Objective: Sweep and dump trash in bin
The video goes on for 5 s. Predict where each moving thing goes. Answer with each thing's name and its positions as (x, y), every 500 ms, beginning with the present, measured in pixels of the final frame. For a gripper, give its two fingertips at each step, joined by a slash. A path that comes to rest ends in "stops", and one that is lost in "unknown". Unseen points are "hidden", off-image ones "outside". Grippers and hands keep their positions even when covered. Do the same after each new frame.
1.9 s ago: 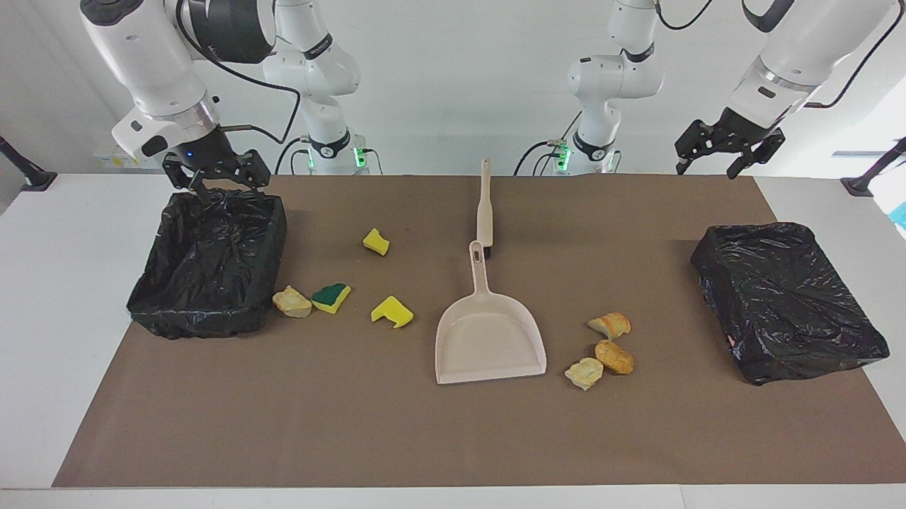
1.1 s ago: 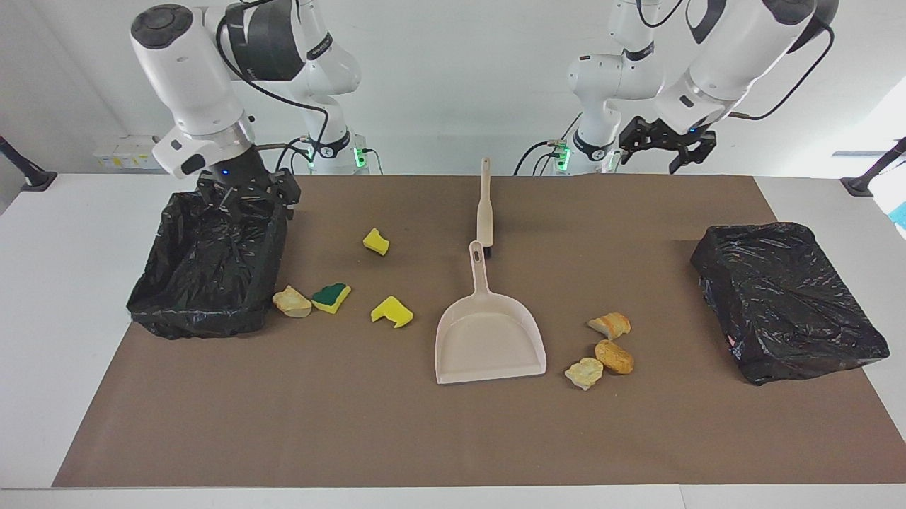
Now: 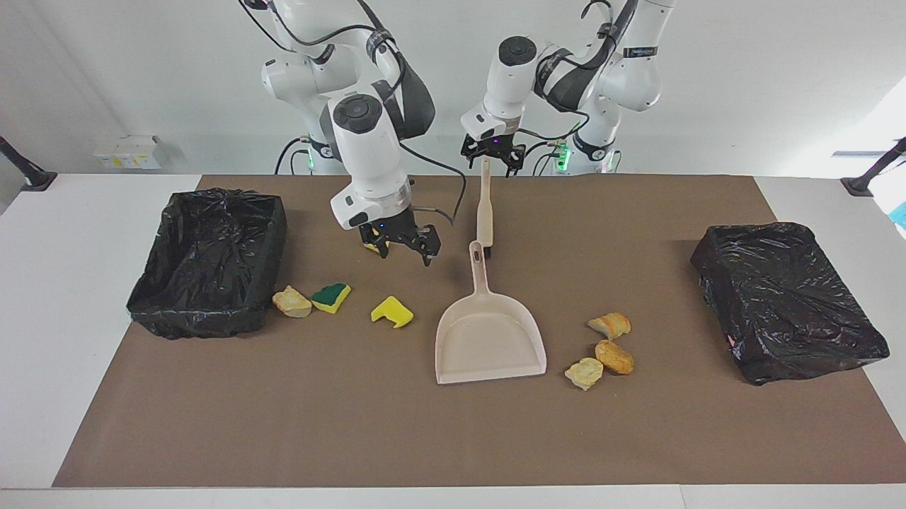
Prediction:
beige dustpan: (490, 325) (490, 325) (490, 325) (490, 325) (490, 325) (490, 325) (490, 325) (490, 325) (490, 325) (457, 330) (459, 336)
beige hand brush with dark bristles: (486, 212) (486, 212) (486, 212) (486, 212) (493, 217) (543, 226) (614, 256) (641, 274) (644, 277) (649, 279) (661, 288)
robot's left gripper: (471, 168)/(504, 176) (463, 173)/(494, 181) (467, 176)/(490, 182) (472, 181)/(487, 185) (486, 185)/(495, 186) (538, 187)/(549, 188) (610, 218)/(621, 219) (638, 235)/(650, 237) (638, 236)/(649, 238) (642, 237)/(654, 239) (652, 245)/(664, 247)
robot's right gripper: (386, 256)/(426, 263) (386, 256)/(426, 264) (386, 256)/(426, 263) (386, 256)/(426, 263) (386, 256)/(425, 264) (399, 256)/(439, 262) (443, 246)/(481, 252) (452, 257)/(489, 264) (459, 262)/(486, 267) (465, 267)/(480, 270) (450, 275)/(464, 275)

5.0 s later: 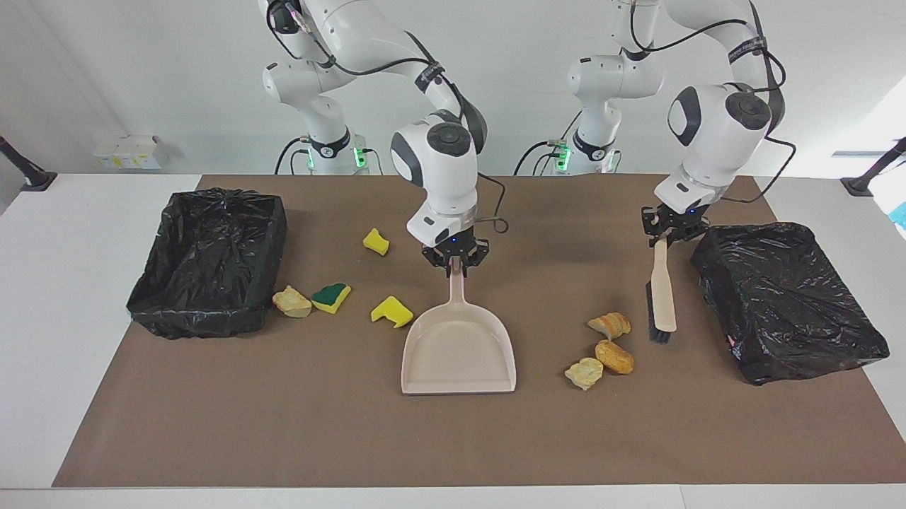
beige dustpan: (459, 336) (461, 333) (464, 322) (471, 309) (468, 308) (463, 308) (469, 307) (471, 301) stops
beige hand brush with dark bristles: (661, 288) (662, 298) (665, 314) (632, 344) (582, 331) (540, 309) (512, 282) (538, 273) (609, 286) (623, 298) (581, 298)
striped croissant piece: (610, 325) (610, 325) (610, 325) (609, 325) (606, 321) (604, 321) (604, 321) (604, 321) (604, 321) (593, 318) (557, 310)
golden brown bread piece: (614, 356) (614, 356) (614, 356) (604, 354) (566, 332) (523, 308) (489, 287) (478, 275) stops
pale yellow bread piece: (583, 373) (583, 373) (583, 373) (582, 371) (547, 354) (504, 331) (474, 311) (466, 300) stops
robot's left gripper: (652, 245)/(664, 247) (653, 252)/(665, 254) (652, 269)/(664, 270) (629, 298)/(640, 300) (594, 289)/(605, 294) (554, 269)/(564, 274) (507, 237)/(517, 241) (520, 230)/(531, 229) (576, 245)/(586, 241) (620, 263)/(631, 262) (564, 255)/(575, 256)
robot's right gripper: (449, 275)/(463, 275) (411, 275)/(424, 269) (402, 278)/(411, 267) (408, 273)/(414, 262) (407, 273)/(413, 262) (405, 275)/(410, 264) (410, 280)/(414, 268) stops

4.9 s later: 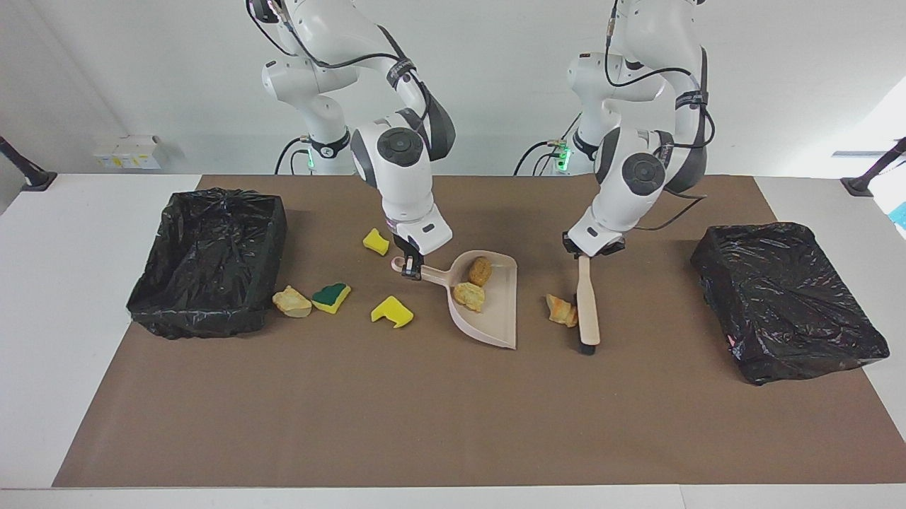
beige dustpan: (473, 297) (473, 297) (473, 297) (454, 303) (422, 307) (360, 297) (294, 273) (257, 257) (251, 256) (236, 246) (211, 232)
beige hand brush with dark bristles: (586, 300) (551, 289) (516, 278) (534, 266) (538, 250) (506, 228) (490, 219) stops
striped croissant piece: (562, 311) (527, 304) (492, 296) (469, 302) (438, 306) (380, 295) (318, 273) (281, 257) (275, 255) (260, 246) (236, 234)
golden brown bread piece: (480, 271) (479, 270) (479, 269) (460, 274) (431, 275) (372, 265) (310, 244) (274, 229) (268, 228) (254, 218) (232, 207)
pale yellow bread piece: (469, 296) (467, 296) (466, 296) (444, 300) (410, 303) (350, 293) (287, 271) (250, 254) (243, 252) (228, 242) (204, 228)
robot's left gripper: (574, 257)/(585, 258) (509, 237)/(519, 240) (507, 236)/(518, 238) (542, 223)/(553, 224) (529, 209)/(540, 209) (491, 195)/(500, 195) (477, 190)/(487, 190) (480, 193)/(488, 193) (477, 193)/(491, 193) (470, 193)/(502, 192) (479, 193)/(513, 191)
robot's right gripper: (416, 279)/(418, 267) (416, 279)/(418, 267) (417, 278)/(420, 266) (403, 278)/(407, 266) (360, 278)/(366, 265) (293, 269)/(300, 256) (223, 249)/(230, 235) (176, 226)/(184, 213) (177, 226)/(185, 213) (175, 222)/(183, 209) (128, 196)/(138, 184)

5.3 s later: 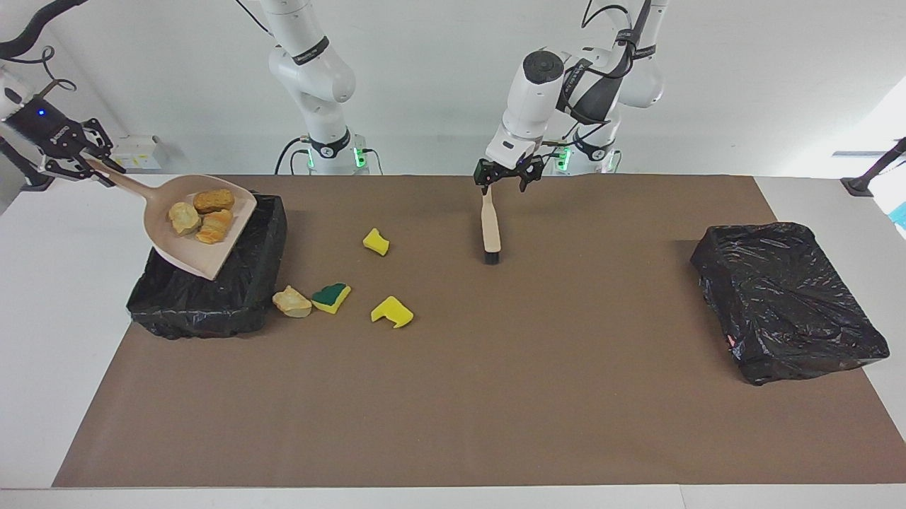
beige dustpan: (188, 221) (171, 212) (166, 211) (206, 227) (291, 270) (367, 306) (425, 325) (488, 334) (494, 345) (491, 351) (491, 352)
striped croissant piece: (215, 226) (212, 225) (245, 252) stops
golden brown bread piece: (214, 201) (219, 200) (259, 230) stops
pale yellow bread piece: (184, 218) (181, 218) (214, 269) stops
robot's left gripper: (484, 194)/(519, 191) (485, 193)/(520, 190) (485, 193)/(520, 190) (486, 193)/(521, 189) (503, 197)/(539, 194) (560, 216)/(602, 220) (647, 240)/(693, 250) (672, 238)/(718, 250) (669, 238)/(715, 250) (663, 239)/(709, 251) (645, 242)/(690, 253)
robot's right gripper: (110, 183)/(119, 172) (97, 163)/(106, 151) (101, 162)/(111, 149) (147, 168)/(162, 158) (240, 211)/(256, 202) (338, 253)/(355, 245) (443, 270)/(459, 264) (468, 285)/(483, 282) (477, 289)/(492, 289) (468, 287)/(500, 288) (461, 246)/(502, 247)

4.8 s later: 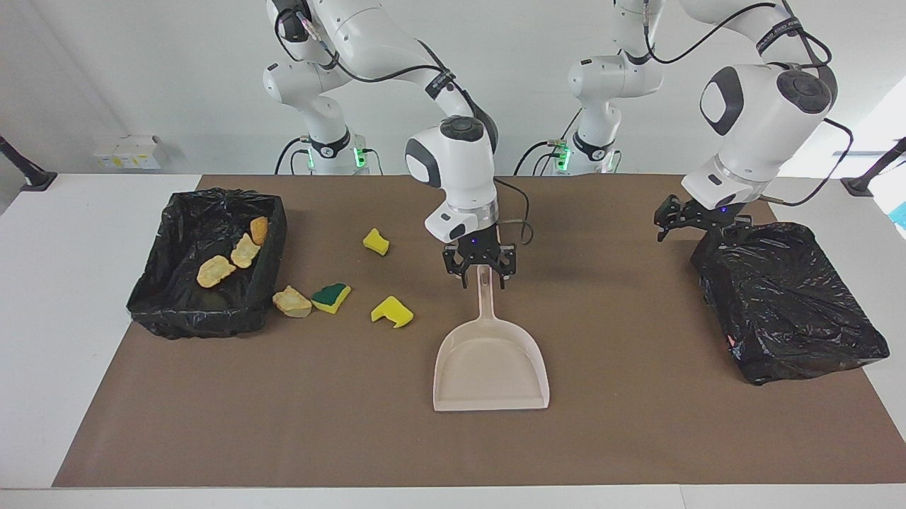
beige hand brush with dark bristles: (490, 218) (490, 218) (490, 218) (490, 218) (490, 218) (493, 216) (437, 233) (380, 249) (347, 260) (316, 267) (316, 267)
robot's left gripper: (647, 241)/(692, 253) (647, 243)/(692, 255) (647, 244)/(692, 255) (646, 244)/(690, 256) (646, 244)/(690, 256) (626, 251)/(670, 262) (552, 273)/(594, 281) (491, 280)/(530, 284) (463, 287)/(502, 288) (466, 298)/(497, 298) (474, 299)/(490, 298)
robot's right gripper: (454, 268)/(496, 269) (474, 218)/(512, 218) (472, 194)/(507, 193) (472, 189)/(497, 188) (481, 190)/(490, 190) (483, 180)/(492, 179) (440, 175)/(450, 174) (367, 209)/(377, 206) (306, 227)/(316, 223) stops

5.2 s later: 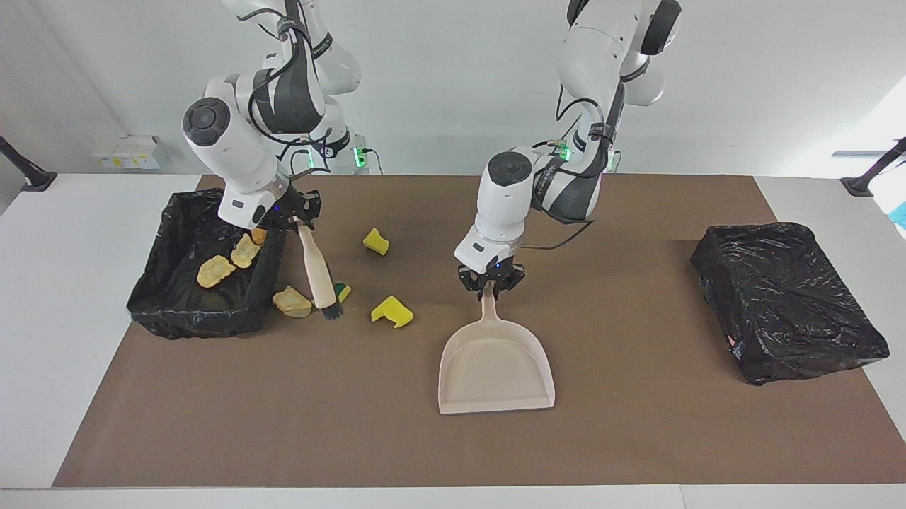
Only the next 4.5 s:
beige dustpan: (495, 355) (520, 356) (530, 358) (528, 367) (522, 355) (520, 339) (522, 333) (525, 320) (520, 308) (514, 304)
beige hand brush with dark bristles: (316, 267) (306, 278) (306, 280) (289, 287) (284, 279) (301, 273) (344, 278) (379, 273) (369, 270) (372, 282)
pale tan bread chunk: (292, 303) (292, 303) (292, 303) (292, 303) (292, 303) (298, 304) (334, 306) (389, 308) (409, 310) (409, 310)
green and yellow sponge piece: (331, 297) (331, 297) (331, 297) (331, 297) (331, 297) (334, 296) (364, 292) (409, 287) (418, 287) (418, 287)
notched yellow sponge piece: (392, 311) (392, 311) (392, 311) (392, 311) (392, 311) (392, 311) (401, 312) (427, 313) (449, 314) (449, 314)
robot's left gripper: (480, 300)/(493, 299) (527, 294)/(540, 296) (557, 299)/(571, 304) (566, 304)/(578, 313) (573, 297)/(582, 308) (572, 291)/(581, 301) (576, 291)/(583, 302) (586, 288)/(592, 300) (567, 278)/(571, 289) (564, 279)/(568, 290)
robot's right gripper: (300, 232)/(311, 227) (287, 243)/(298, 239) (277, 252)/(287, 248) (269, 251)/(281, 248) (281, 236)/(292, 238) (308, 232)/(318, 236) (350, 236)/(360, 238) (399, 233)/(409, 234) (345, 224)/(356, 224) (360, 244)/(370, 244)

